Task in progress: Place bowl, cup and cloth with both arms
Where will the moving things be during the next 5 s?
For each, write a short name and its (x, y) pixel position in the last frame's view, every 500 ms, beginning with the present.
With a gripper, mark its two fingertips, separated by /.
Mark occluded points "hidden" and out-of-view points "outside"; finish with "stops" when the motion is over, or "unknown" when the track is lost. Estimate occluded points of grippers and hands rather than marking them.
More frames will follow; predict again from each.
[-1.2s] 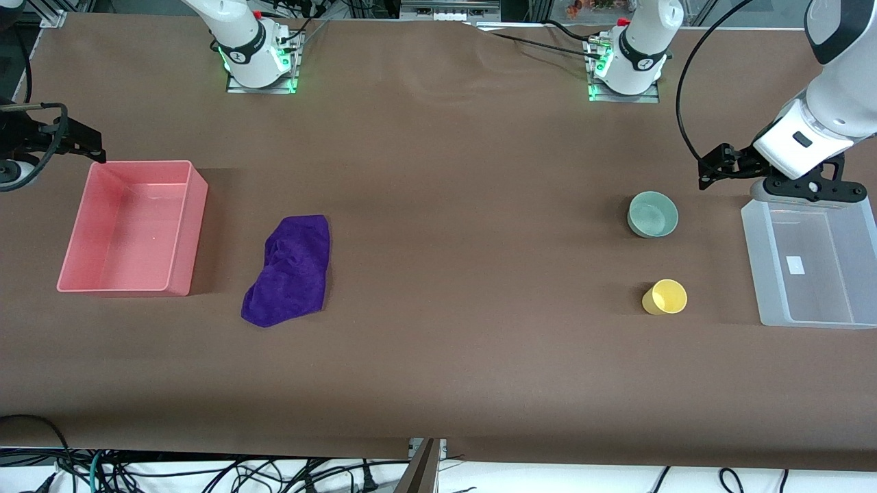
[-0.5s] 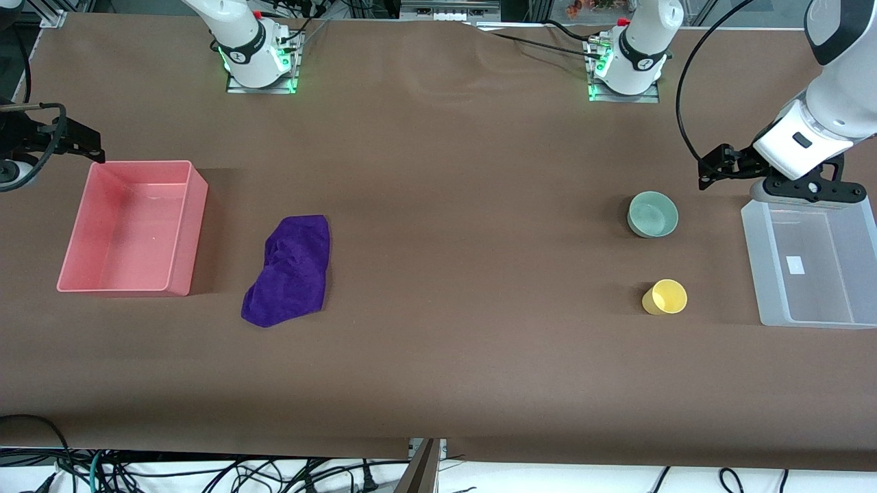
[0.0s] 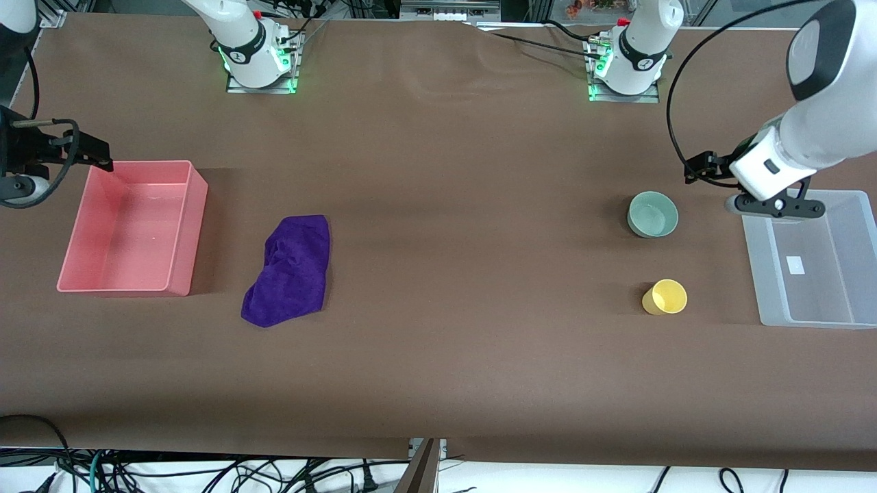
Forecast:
green bowl: (652, 215) (652, 215) (652, 215) (652, 216) (673, 216) (768, 206) (806, 231) (805, 250) (803, 253) (803, 253) hidden
purple cloth: (289, 271) (289, 271) (289, 271) (289, 271) (289, 271) (287, 271) (281, 275) (216, 259) (128, 231) (108, 226) (149, 236)
robot's left gripper: (689, 179)/(737, 183) (681, 203)/(722, 214) (664, 222)/(697, 239) (658, 226)/(674, 236) (673, 229)/(674, 230) (779, 216)/(780, 217) (831, 246)/(832, 247) (818, 262)/(828, 267) (831, 258)/(869, 284) (710, 284)/(750, 299) (666, 298)/(691, 304)
robot's right gripper: (49, 174)/(108, 166) (109, 228)/(158, 221) (201, 245)/(241, 243) (258, 256)/(295, 255) (283, 260)/(318, 258) (294, 262)/(315, 260) (297, 266)/(298, 266) (204, 246)/(205, 246) (84, 205)/(85, 205) (73, 204)/(75, 203) (61, 211)/(96, 201)

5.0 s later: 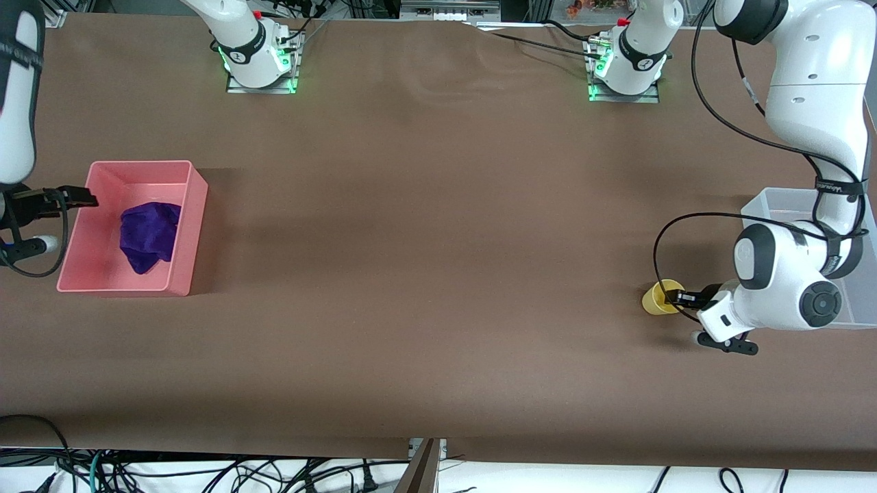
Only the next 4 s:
yellow cup: (665, 297) (666, 299) (732, 275) (816, 242) (815, 242) stops
robot's left gripper: (666, 298)/(691, 304) (674, 301)/(675, 301) (745, 278)/(747, 279) (828, 249)/(830, 249) (822, 245)/(830, 249) (807, 240)/(844, 262) (735, 219)/(783, 238) (709, 189)/(759, 206) (702, 180)/(753, 187)
robot's right gripper: (61, 211)/(96, 201) (35, 175)/(92, 164) (21, 165)/(81, 154) (41, 162)/(102, 155) (43, 167)/(103, 160) stops

